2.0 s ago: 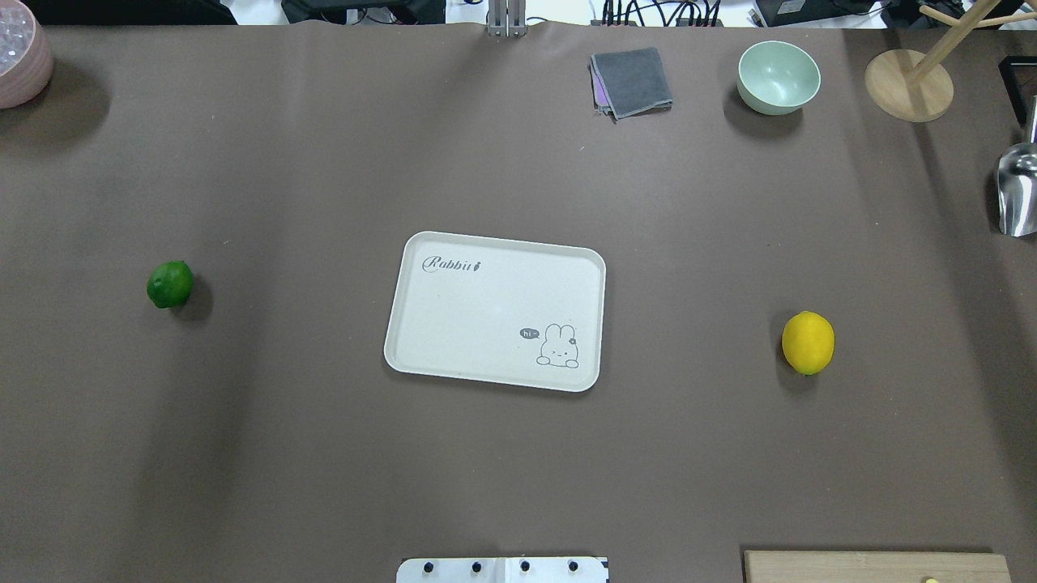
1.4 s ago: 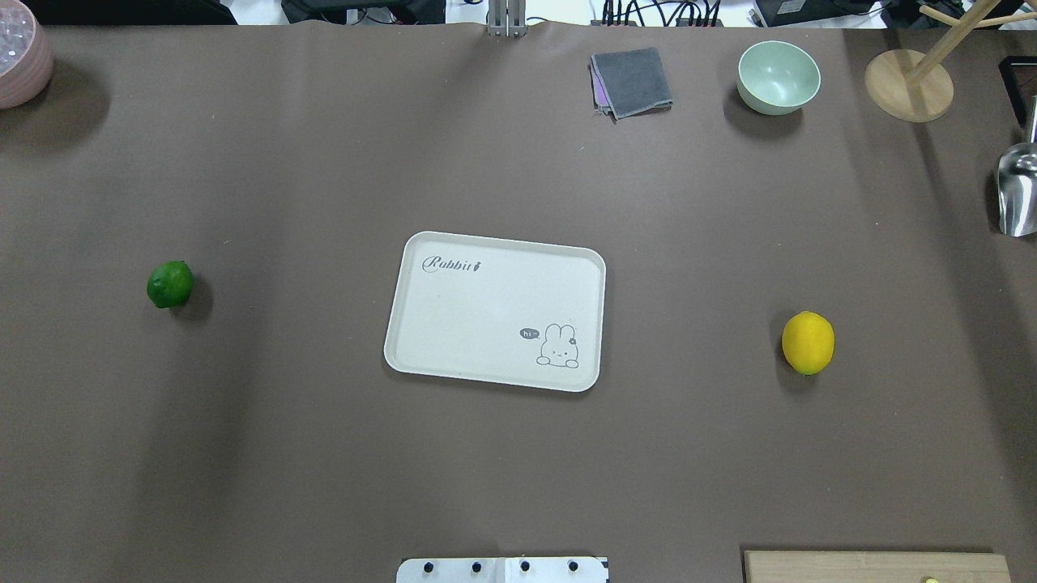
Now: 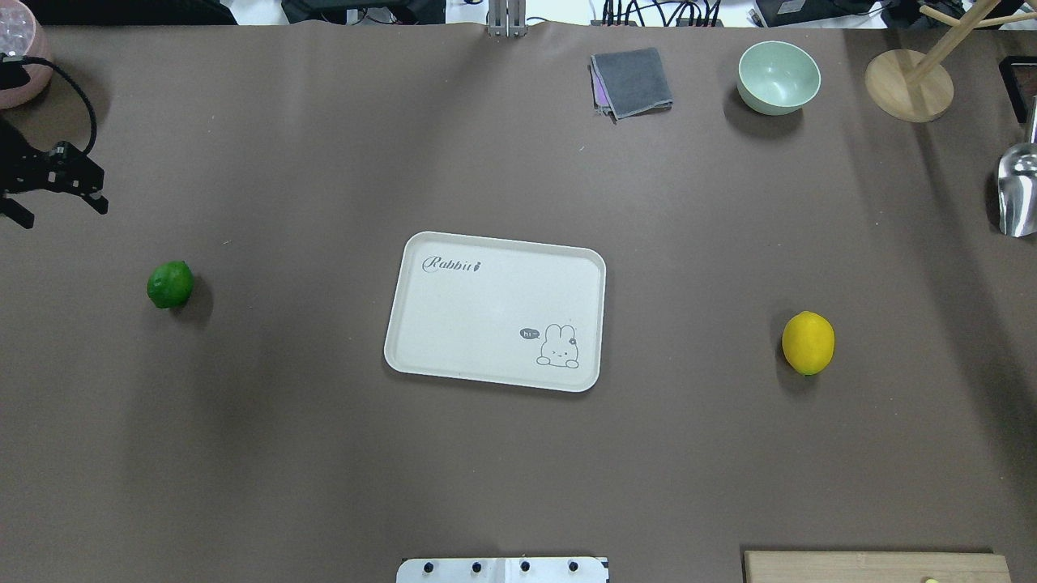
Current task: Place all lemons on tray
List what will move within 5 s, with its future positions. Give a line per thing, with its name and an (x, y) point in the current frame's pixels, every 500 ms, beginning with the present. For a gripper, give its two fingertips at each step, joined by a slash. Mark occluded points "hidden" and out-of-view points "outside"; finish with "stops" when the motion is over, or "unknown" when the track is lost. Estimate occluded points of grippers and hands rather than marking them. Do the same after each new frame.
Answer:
green lemon: (170, 285) (170, 285) (170, 285) (170, 285) (170, 285) (168, 286) (156, 282) (128, 242) (204, 215) (288, 211) (365, 238)
yellow lemon: (809, 342) (809, 342) (809, 342) (809, 342) (808, 343) (805, 345) (802, 348) (798, 347) (790, 324) (735, 300) (615, 293)
robot's left gripper: (33, 224)/(102, 211) (49, 226)/(113, 220) (113, 258)/(173, 246) (130, 284)/(186, 273) (141, 297)/(192, 287) (155, 300)/(186, 294) (141, 297)/(172, 289) (97, 254)/(133, 246) (160, 198)/(201, 190) (271, 224)/(310, 216) (358, 254)/(393, 244)
robot's right gripper: outside (937, 217)/(998, 229) (812, 260)/(871, 273) (777, 303)/(836, 313) (779, 316)/(838, 326) (771, 336)/(830, 344) (771, 348)/(831, 356) (767, 356)/(825, 363) (775, 339)/(815, 345) (707, 304)/(746, 308) (574, 294)/(613, 298)

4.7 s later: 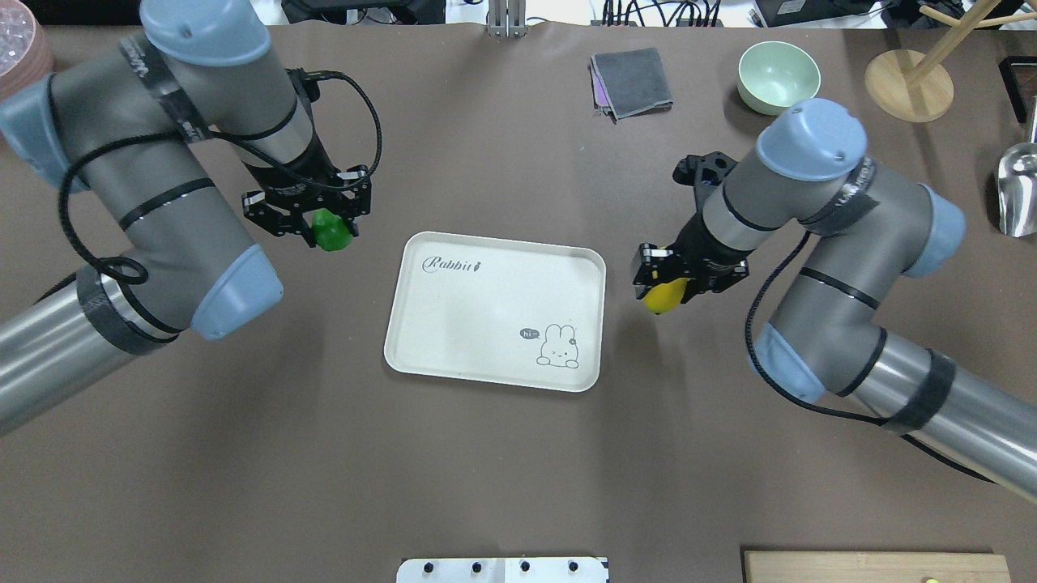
green lemon: (332, 228) (389, 245) (413, 260) (427, 278) (427, 295) stops
yellow lemon: (668, 291) (576, 294) (559, 296) (555, 296) stops
robot's left gripper: (311, 240)/(349, 231) (379, 258)/(413, 247) (399, 270)/(431, 259) (415, 289)/(446, 277) (412, 305)/(445, 293) (390, 310)/(447, 287) (284, 274)/(351, 252) (59, 247)/(134, 237) outside outside outside
robot's right gripper: (645, 296)/(684, 300) (544, 298)/(583, 303) (527, 307)/(578, 314) (579, 252)/(639, 266) (750, 181)/(810, 203) (926, 195)/(991, 206) outside outside outside stops

